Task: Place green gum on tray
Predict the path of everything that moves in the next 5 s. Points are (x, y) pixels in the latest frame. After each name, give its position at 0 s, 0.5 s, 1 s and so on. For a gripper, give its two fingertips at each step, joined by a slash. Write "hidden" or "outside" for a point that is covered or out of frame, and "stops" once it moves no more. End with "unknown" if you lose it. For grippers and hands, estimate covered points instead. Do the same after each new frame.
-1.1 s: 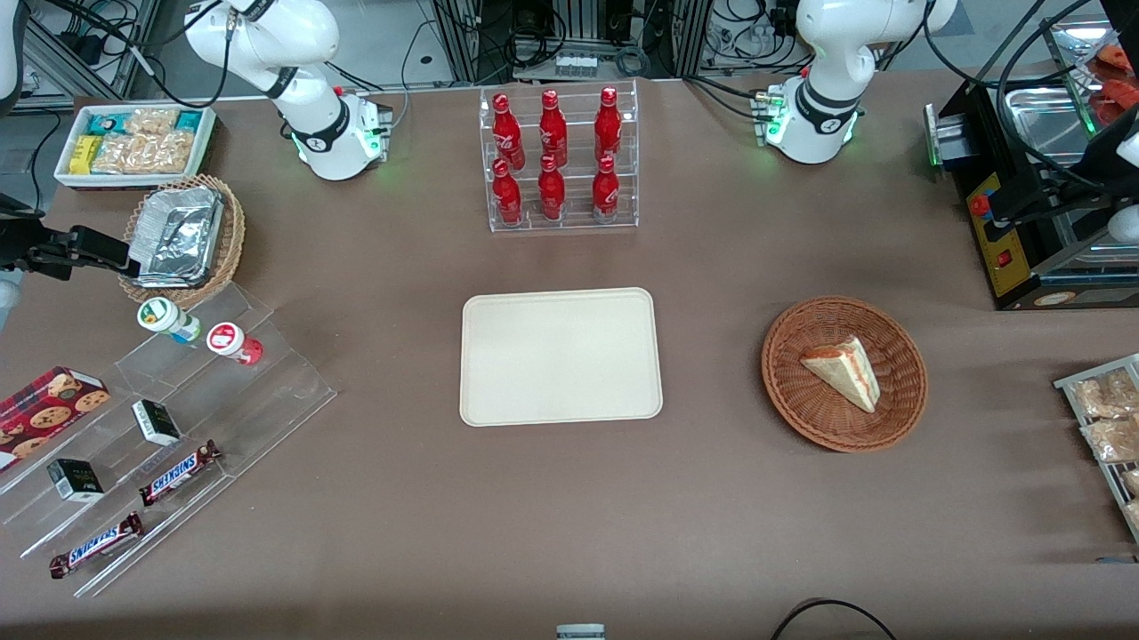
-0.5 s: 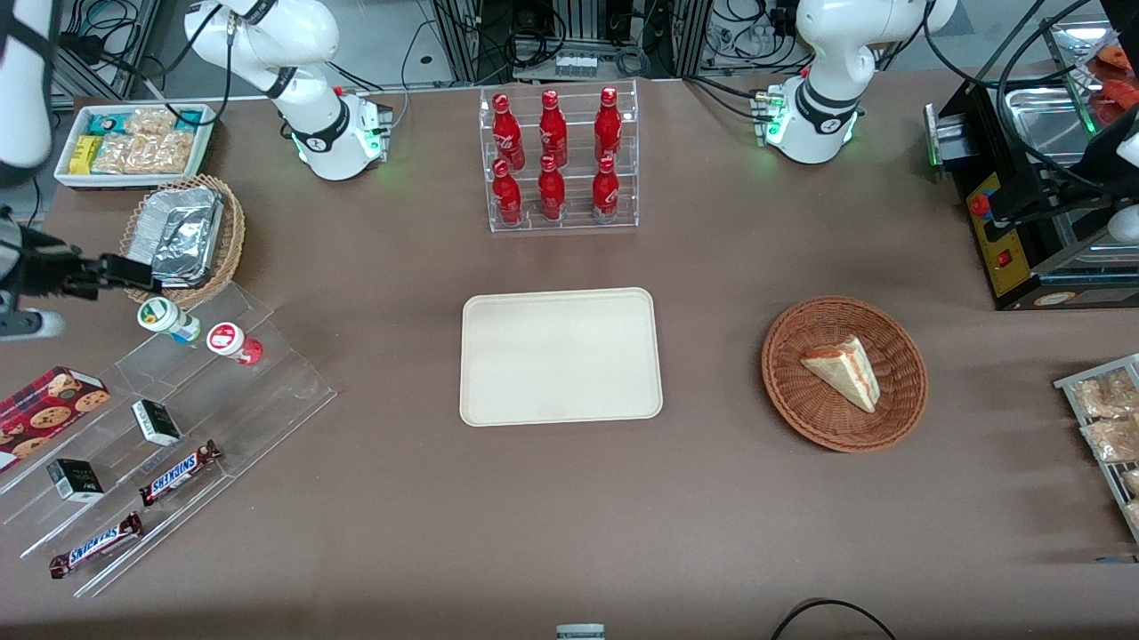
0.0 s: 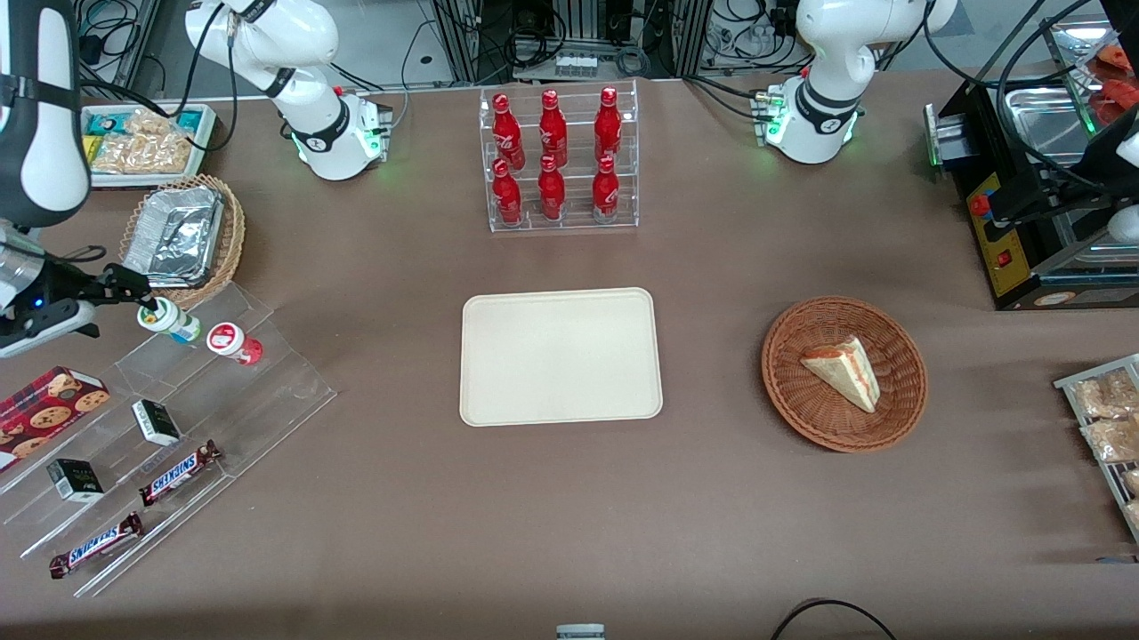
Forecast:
green gum container: (167, 320) (167, 320) (167, 320) (167, 320) (167, 320) (167, 320) (167, 320) (188, 315) (212, 308) (360, 309) (502, 323)
black robot gripper: (153, 302)/(148, 281) (165, 295)/(173, 273) (169, 300)/(184, 279) (169, 300)/(185, 279) (169, 300)/(185, 279) (169, 302)/(185, 281) (163, 316)/(182, 300) (184, 315)/(200, 296) (208, 312)/(220, 289) (358, 311)/(369, 290) (502, 331)/(519, 316)

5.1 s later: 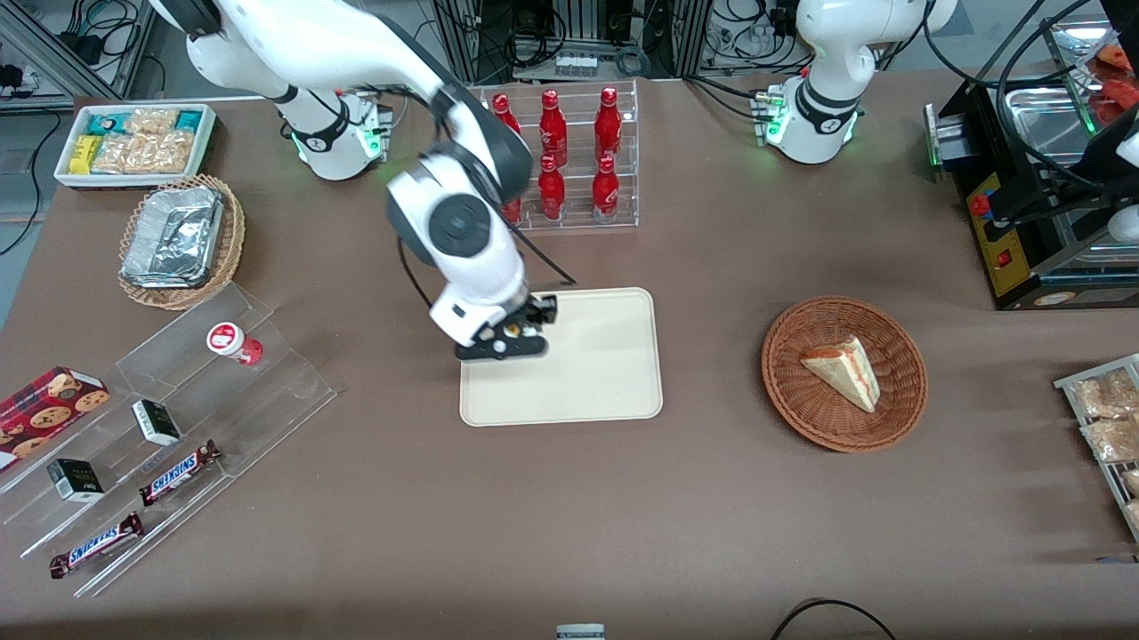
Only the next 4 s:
green gum container: (527, 325) hidden hidden hidden (559, 341) stops
black robot gripper: (527, 334)/(545, 320) (539, 339)/(560, 325) (551, 343)/(575, 331) (542, 335)/(561, 320) (523, 319)/(532, 300) (376, 280)/(379, 262) (243, 270)/(240, 251) (190, 268)/(185, 251) (180, 268)/(174, 251)

